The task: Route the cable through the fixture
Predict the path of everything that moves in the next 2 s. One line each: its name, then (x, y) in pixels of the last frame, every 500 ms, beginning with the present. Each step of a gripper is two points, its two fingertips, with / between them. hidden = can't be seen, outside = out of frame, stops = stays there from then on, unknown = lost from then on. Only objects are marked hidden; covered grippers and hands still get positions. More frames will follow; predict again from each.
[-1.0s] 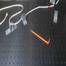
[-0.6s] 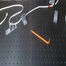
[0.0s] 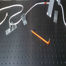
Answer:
white cable with red marker: (27, 13) (27, 13) (27, 13) (26, 12) (26, 12)
robot gripper: (59, 5)/(60, 3) (58, 6)/(59, 4) (56, 7)/(56, 5) (53, 8)/(54, 6) (50, 9)/(51, 7)

